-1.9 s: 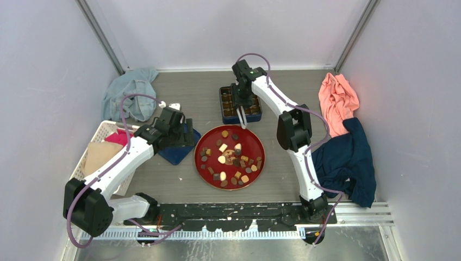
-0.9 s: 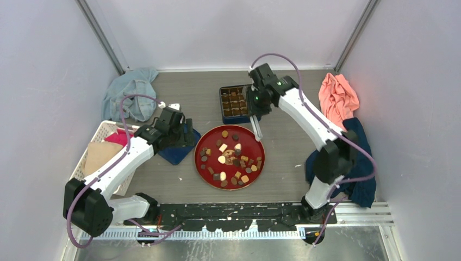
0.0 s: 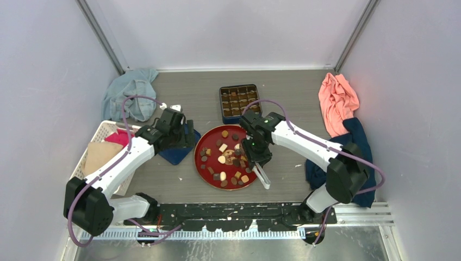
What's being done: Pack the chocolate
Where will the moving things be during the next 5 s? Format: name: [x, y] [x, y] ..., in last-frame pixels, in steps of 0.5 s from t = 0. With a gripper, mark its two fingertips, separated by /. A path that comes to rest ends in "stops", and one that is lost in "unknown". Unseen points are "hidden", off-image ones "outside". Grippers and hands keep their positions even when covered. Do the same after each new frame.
metal tongs: [258, 170] [257, 169] [255, 168] [253, 166] [252, 166] [250, 165] [249, 164] [250, 161] [251, 159] [251, 159] [251, 146]
robot's right gripper: [251, 168]/[259, 166] [252, 167]/[260, 165] [253, 166]/[261, 164] [248, 166]/[255, 163] [246, 167]/[253, 162] [242, 163]/[250, 159] [242, 163]/[249, 158] [243, 160]/[250, 156] [244, 157]/[251, 153] [244, 157]/[252, 154] [244, 143]/[253, 140]

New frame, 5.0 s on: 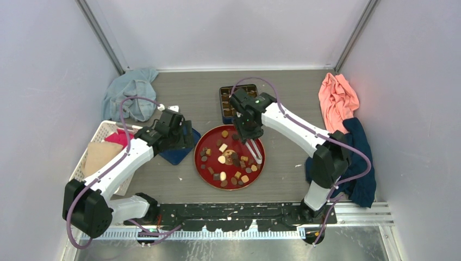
metal tongs: [251, 146] [254, 121] [253, 113] [251, 111] [250, 110] [250, 109] [251, 109] [252, 109] [255, 138] [258, 164] [252, 159]
robot's right gripper: [245, 143]/[253, 140] [248, 117]/[256, 116] [248, 110]/[255, 109] [246, 107]/[253, 106] [244, 107]/[252, 106] [244, 107]/[251, 106] [244, 107]/[252, 106] [246, 105]/[251, 105] [247, 141]/[252, 140] [252, 163]/[260, 159] [245, 159]/[253, 156]

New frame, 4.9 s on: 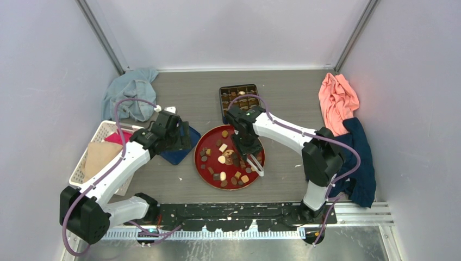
metal tongs: [251, 160] [251, 154] [249, 153] [250, 150] [257, 136] [257, 118] [257, 110] [256, 111] [255, 112] [256, 110] [259, 115]
dark chocolate: [236, 137] hidden hidden hidden hidden hidden hidden hidden hidden hidden [250, 89]
robot's right gripper: [246, 160]/[253, 157] [246, 154]/[254, 151] [243, 153]/[250, 150] [244, 151]/[251, 148] [254, 129]/[261, 128] [254, 108]/[261, 107] [253, 104]/[260, 104] [251, 107]/[258, 107] [251, 108]/[257, 108] [251, 108]/[258, 108] [255, 104]/[260, 104]

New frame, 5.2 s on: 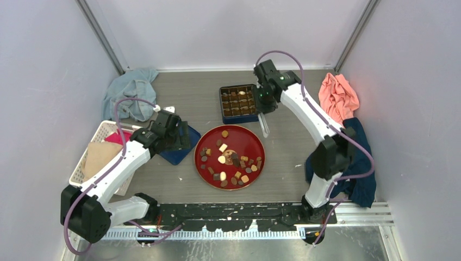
metal tongs: [261, 119] [258, 159] [261, 175] [264, 175] [264, 174] [261, 174] [259, 170] [255, 153] [247, 126] [239, 117] [236, 120]
robot's right gripper: [256, 114]/[261, 114] [255, 162]/[261, 160] [253, 174]/[260, 171] [259, 174]/[267, 170] [259, 175]/[267, 170] [255, 175]/[263, 170] [254, 172]/[260, 168] [250, 152]/[256, 148] [241, 120]/[248, 118] [232, 114]/[239, 112] [231, 118]/[237, 117]

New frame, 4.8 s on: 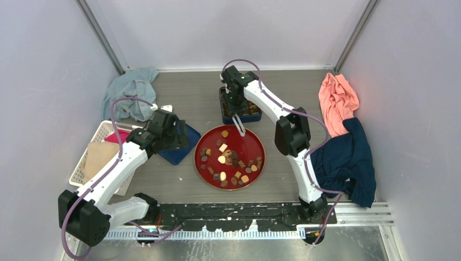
metal tongs: [236, 120] [236, 120] [240, 126] [248, 143] [257, 160] [262, 172] [262, 178] [261, 181] [261, 179] [259, 165] [252, 138]
robot's right gripper: [231, 118]/[237, 116] [231, 118]/[237, 116] [230, 118]/[237, 116] [231, 117]/[237, 115] [253, 136]/[259, 134] [258, 171]/[264, 169] [255, 181]/[262, 177] [256, 182]/[264, 178] [256, 179]/[262, 175] [254, 163]/[260, 160] [249, 130]/[256, 128]

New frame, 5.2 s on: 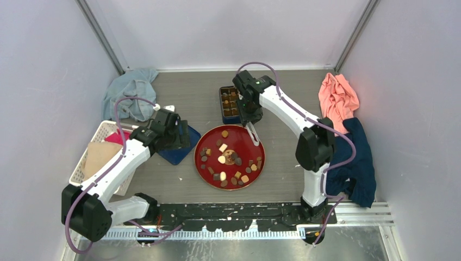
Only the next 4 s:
metal tongs: [250, 128] [246, 119] [243, 119] [243, 118] [243, 118] [253, 138] [265, 162] [261, 169] [258, 177]
robot's right gripper: [245, 125]/[252, 124] [241, 116]/[247, 115] [238, 117]/[244, 116] [238, 116]/[244, 115] [237, 116]/[245, 115] [244, 116]/[250, 115] [258, 160]/[264, 158] [256, 178]/[264, 175] [251, 180]/[260, 177]

